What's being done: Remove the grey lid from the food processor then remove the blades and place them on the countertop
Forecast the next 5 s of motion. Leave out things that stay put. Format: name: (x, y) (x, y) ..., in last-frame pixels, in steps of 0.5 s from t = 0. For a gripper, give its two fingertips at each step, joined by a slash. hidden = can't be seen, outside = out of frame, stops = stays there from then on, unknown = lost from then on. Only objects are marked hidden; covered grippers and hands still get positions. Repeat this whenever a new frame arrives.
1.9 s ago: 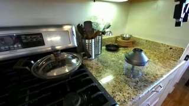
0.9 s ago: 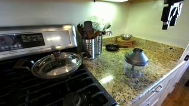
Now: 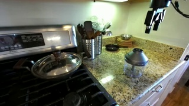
grey food processor lid: (136, 57) (136, 57) (136, 57) (136, 57) (136, 57) (136, 57) (136, 57) (136, 54) (133, 47) (124, 49) (114, 56)
gripper: (154, 30)/(147, 33) (147, 34)/(139, 37) (144, 43)/(136, 46) (142, 47)/(135, 50) (141, 49)/(134, 53) (140, 50)/(135, 53) (140, 50)/(135, 52) (140, 47)/(135, 49) (139, 38)/(134, 40) (128, 38)/(123, 40) (115, 48)/(111, 51)

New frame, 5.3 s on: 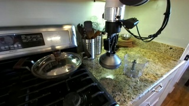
grey food processor lid: (110, 61) (108, 65) (110, 67) stops
gripper: (112, 52)/(109, 56) (110, 57)/(107, 60) (112, 60)/(109, 63) (113, 57)/(108, 62) (116, 47)/(109, 52) (126, 42)/(120, 45) (135, 49)/(130, 52) (139, 54)/(134, 56) (138, 57)/(133, 60) (137, 60)/(132, 63) (136, 64)/(132, 66)

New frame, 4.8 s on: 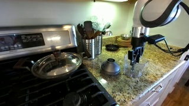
blades on grey shaft: (133, 67) (133, 67) (134, 61) (135, 54) (136, 49) (133, 49) (130, 50) (126, 60) (122, 71) (121, 77) (122, 80)
gripper: (137, 62)/(132, 65) (135, 65)/(133, 67) (134, 64)/(132, 65) (135, 56)/(133, 57) (138, 47)/(136, 48) (137, 43)/(134, 45) (132, 49)/(130, 50) (128, 58)/(126, 60) (123, 69)/(122, 71) (123, 76)/(121, 79) (124, 77)/(122, 81)

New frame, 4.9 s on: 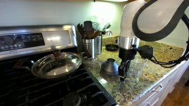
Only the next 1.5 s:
gripper: (124, 78)/(122, 81) (124, 73)/(121, 80) (125, 61)/(121, 68) (127, 51)/(123, 56)

